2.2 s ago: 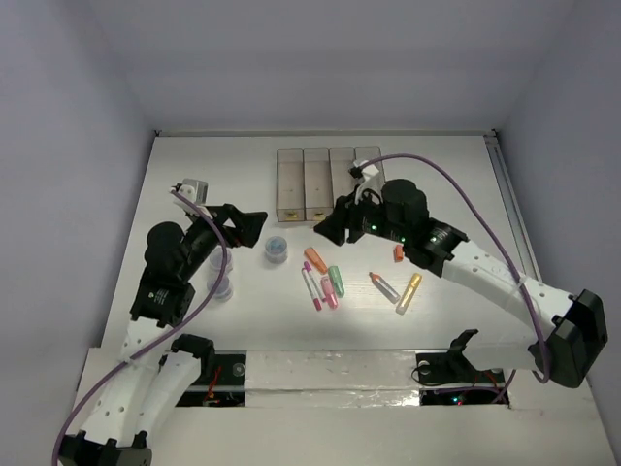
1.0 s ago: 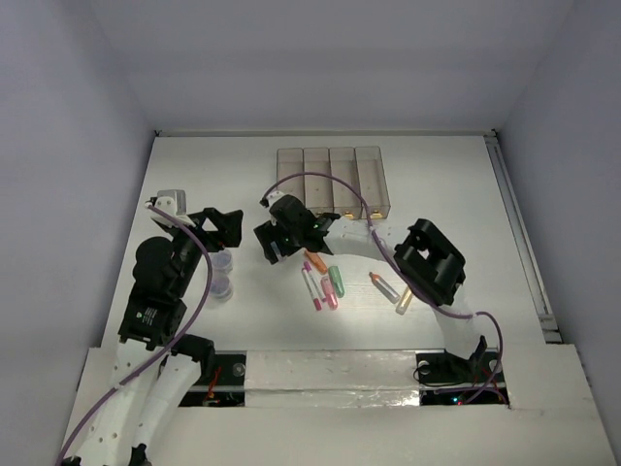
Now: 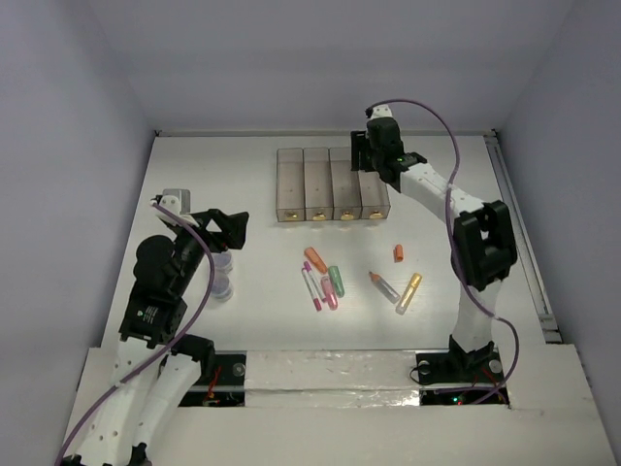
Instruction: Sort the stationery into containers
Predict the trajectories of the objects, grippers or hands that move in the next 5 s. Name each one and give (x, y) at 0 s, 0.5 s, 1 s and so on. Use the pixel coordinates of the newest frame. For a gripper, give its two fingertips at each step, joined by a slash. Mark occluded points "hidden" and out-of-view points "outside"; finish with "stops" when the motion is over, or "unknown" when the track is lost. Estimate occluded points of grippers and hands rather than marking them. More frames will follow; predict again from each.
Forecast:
small clear jar of pastel clips: (221, 261) (221, 261) (221, 261) (221, 261) (221, 261) (221, 261) (248, 227) hidden hidden (370, 184) (370, 191)
robot's left gripper: (213, 211)/(246, 212) (213, 211)/(247, 212) (216, 211)/(249, 212) (219, 211)/(245, 212) (179, 214)/(204, 205) (167, 216)/(203, 202) (175, 214)/(211, 203) (221, 208)/(253, 210) (232, 209)/(264, 214) stops
robot's right gripper: (356, 158)/(376, 157) (361, 162)/(381, 160) (355, 162)/(381, 161) (301, 179)/(301, 178) (231, 252)/(252, 234) (201, 274)/(223, 256) (215, 256)/(232, 244) (320, 162)/(340, 159) (359, 174)/(378, 173) (363, 180)/(383, 179) (367, 179)/(379, 179)

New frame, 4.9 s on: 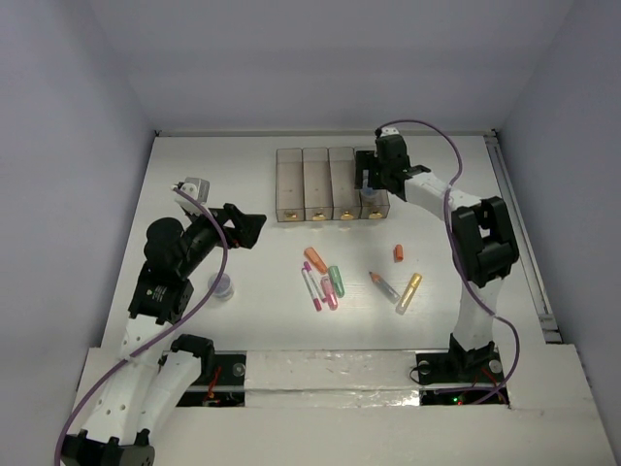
small clear jar of purple clips: (220, 286) (220, 286) hidden hidden hidden (343, 186) (371, 192) (373, 198) stops
robot's left gripper: (233, 209)/(264, 215) (220, 210)/(253, 211) (159, 217)/(194, 197) (155, 221)/(189, 199) (164, 218)/(198, 198) (176, 212)/(211, 198) stops
robot's right gripper: (359, 180)/(386, 179) (297, 201)/(300, 199) (224, 282)/(241, 257) (213, 298)/(224, 276) (236, 273)/(250, 255) (350, 175)/(370, 171) (364, 193)/(382, 189) (364, 198)/(382, 193) (362, 195)/(380, 190) (367, 193)/(386, 188) (362, 186)/(387, 180)

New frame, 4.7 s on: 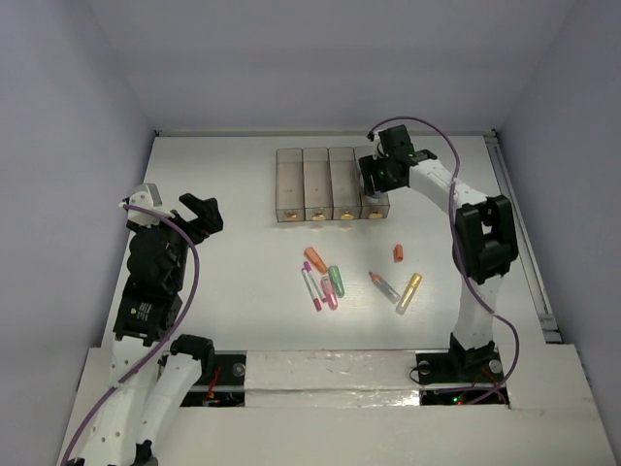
orange correction tape: (315, 260) (315, 260) (315, 260) (316, 260) (313, 235) (308, 201) (300, 186) (293, 198) stops
green correction tape: (337, 281) (337, 281) (337, 281) (337, 281) (337, 281) (337, 281) (337, 281) (337, 281) (337, 281) (336, 273) (328, 246)
robot's right gripper: (368, 192)/(387, 187) (367, 178)/(382, 175) (307, 248)/(317, 241) (311, 259)/(323, 251) (314, 252)/(321, 248) (309, 175)/(317, 173) (290, 178)/(298, 177) (307, 183)/(307, 183) (325, 268)/(345, 261) (333, 273)/(347, 269) (315, 233)/(323, 230)

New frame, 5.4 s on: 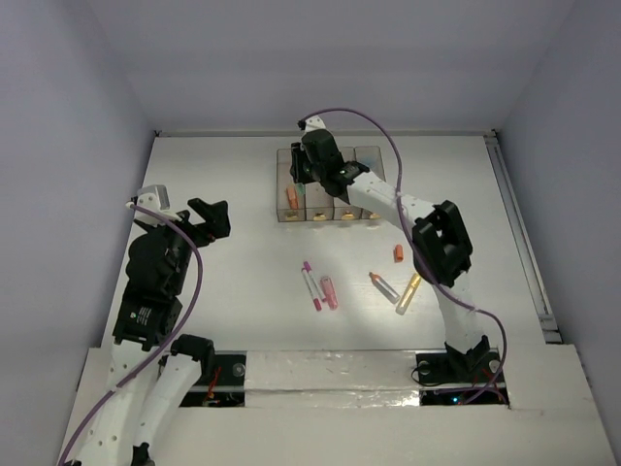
green correction tape: (299, 180) (283, 199) stops
pink correction tape: (329, 292) (329, 292) (329, 292) (329, 292) (325, 283) (307, 240) (295, 208) (293, 198) stops
robot's left gripper: (189, 209)/(225, 201) (189, 209)/(225, 201) (189, 209)/(225, 201) (190, 209)/(226, 201) (190, 209)/(227, 201) (191, 209)/(228, 202) (191, 209)/(228, 202) (192, 209)/(228, 202) (201, 207)/(228, 203) (202, 208)/(235, 204) (203, 208)/(237, 204)
robot's right gripper: (292, 170)/(300, 169) (285, 175)/(304, 172) (318, 223)/(318, 223) (328, 283)/(331, 282) (323, 287)/(334, 281) (317, 265)/(325, 262) (287, 180)/(295, 178) (285, 174)/(303, 171) (305, 247)/(305, 247) (314, 281)/(323, 276) (311, 276)/(318, 271)

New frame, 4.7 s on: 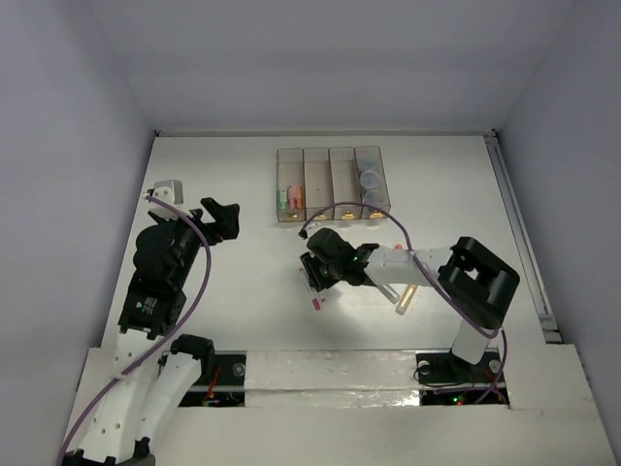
white marker with magenta cap: (314, 282) (320, 277) (321, 269) (322, 188) (317, 175) (318, 192) stops
white marker with red cap: (310, 289) (309, 290) (309, 290) (309, 290) (309, 290) (309, 290) (309, 290) (307, 289) (320, 194) (315, 189) (311, 198)
robot's right gripper: (312, 283)/(320, 277) (315, 271)/(318, 269) (318, 261)/(318, 261) (318, 172)/(318, 172) (317, 167)/(317, 167) (320, 180)/(322, 180) (291, 288)/(309, 274) (304, 283)/(304, 283) (320, 191)/(320, 191) (315, 169)/(321, 169) (336, 180)/(336, 180)

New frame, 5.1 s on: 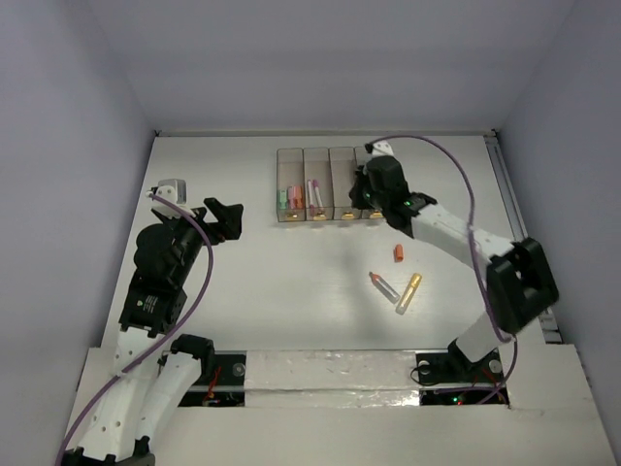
yellow highlighter: (408, 293) (408, 293) (409, 293) (412, 290) (379, 229) (345, 169) (348, 183) stops
uncapped orange highlighter: (384, 287) (384, 287) (384, 287) (384, 287) (384, 287) (384, 287) (384, 287) (384, 287) (383, 288) (340, 289) (328, 259)
robot's left gripper: (206, 207)/(241, 204) (213, 208)/(247, 207) (220, 210)/(255, 213) (219, 210)/(254, 213) (218, 210)/(253, 213) (211, 209)/(246, 210) (210, 209)/(245, 209) (213, 209)/(248, 210) (221, 209)/(255, 212) (234, 214)/(266, 217) (260, 236)/(285, 236)
robot's right gripper: (352, 192)/(352, 192) (406, 271)/(406, 271) (410, 276)/(429, 283) (413, 279)/(421, 281) (370, 197)/(378, 197) (336, 154)/(343, 153) (340, 171)/(357, 168) (378, 254)/(382, 254) (372, 287)/(382, 286) (336, 282)/(340, 283) (325, 252)/(329, 253)

